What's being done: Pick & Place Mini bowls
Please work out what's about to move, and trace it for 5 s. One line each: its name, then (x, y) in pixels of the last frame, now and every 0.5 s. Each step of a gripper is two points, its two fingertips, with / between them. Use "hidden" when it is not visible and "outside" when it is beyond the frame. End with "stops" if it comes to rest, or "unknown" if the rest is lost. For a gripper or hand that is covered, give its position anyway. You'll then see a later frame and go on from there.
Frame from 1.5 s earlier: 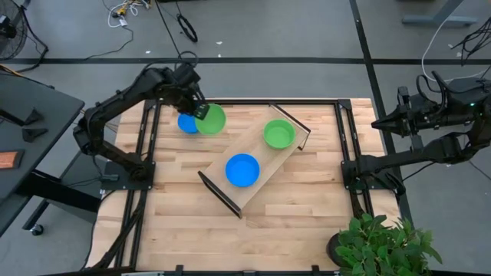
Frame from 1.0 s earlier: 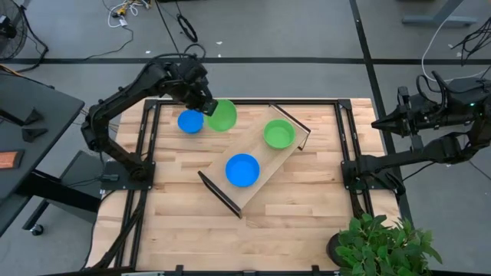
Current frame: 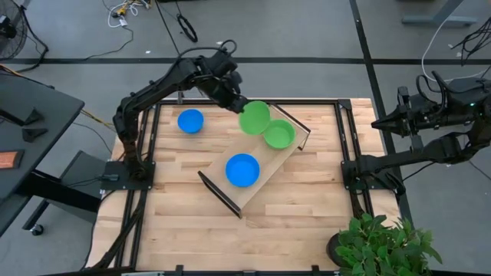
green mini bowl: (255, 117) (263, 118) (271, 119) (277, 119) (281, 118) (285, 117) (288, 120) (289, 126) (288, 128) (281, 124) (278, 123)
robot's left gripper: (244, 111)/(244, 111) (258, 115)/(258, 115) (261, 115)/(261, 115) (262, 113)/(262, 113) (266, 104)/(266, 104) (268, 106)/(268, 106) (273, 115)/(273, 115) (276, 120)/(276, 120) (276, 122)/(276, 122) (269, 114)/(269, 114) (257, 118)/(257, 118)

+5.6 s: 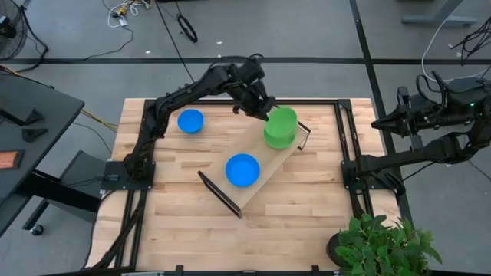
robot's left gripper: (268, 120)/(268, 120) (264, 125)/(264, 125) (262, 125)/(262, 125) (265, 123)/(266, 123) (264, 124)/(266, 124) (262, 124)/(268, 123) (261, 122)/(268, 122) (265, 107)/(271, 108) (275, 109)/(276, 114) (275, 114)/(275, 115) (281, 111)/(281, 111)

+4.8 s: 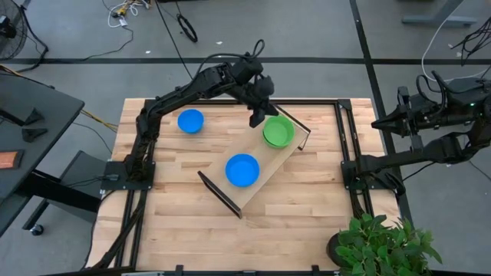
robot's left gripper: (277, 113)/(277, 113) (284, 114)/(284, 114) (277, 111)/(277, 111) (275, 113)/(275, 113) (274, 119)/(274, 119) (270, 120)/(270, 120) (267, 121)/(267, 121) (267, 120)/(267, 120) (253, 114)/(253, 114) (241, 118)/(241, 118) (223, 123)/(223, 123)

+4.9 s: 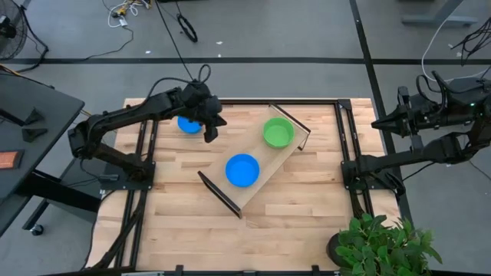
blue mini bowl: (190, 121) (190, 121) (190, 121) (190, 121) (190, 121) (190, 121) (190, 121) (189, 121) (187, 120) (186, 118) (192, 109)
robot's left gripper: (227, 123)/(227, 123) (208, 126)/(208, 127) (190, 125)/(193, 132) (187, 126)/(191, 134) (190, 126)/(193, 134) (193, 126)/(196, 134) (194, 128)/(196, 135) (194, 131)/(195, 132) (194, 132)/(194, 132) (191, 131)/(191, 131) (196, 121)/(196, 121)

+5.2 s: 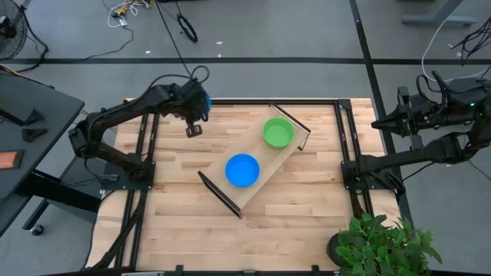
blue mini bowl: (196, 103) (213, 106) (224, 129) (230, 148) (231, 156) (238, 158) (240, 162) (241, 166) (241, 170) stops
robot's left gripper: (202, 116)/(202, 116) (213, 121)/(213, 121) (220, 141)/(220, 141) (218, 163)/(218, 163) (215, 170)/(215, 170) (225, 169)/(225, 169) (227, 172)/(227, 172) (227, 179)/(227, 179) (227, 178)/(227, 178) (230, 175)/(227, 178) (232, 173)/(225, 179)

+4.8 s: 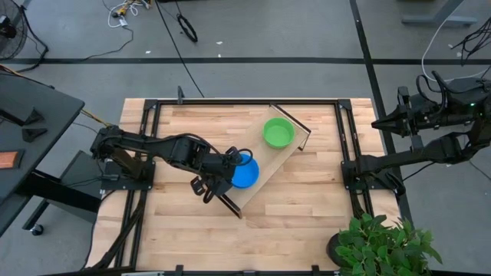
robot's left gripper: (233, 175)/(227, 179) (232, 172)/(225, 179) (231, 177)/(228, 180) (234, 178)/(234, 178) (236, 176)/(236, 177) (233, 172)/(233, 172) (228, 174)/(228, 174) (228, 173)/(228, 173) (216, 160)/(216, 160) (203, 152)/(203, 152) (193, 152)/(193, 152)

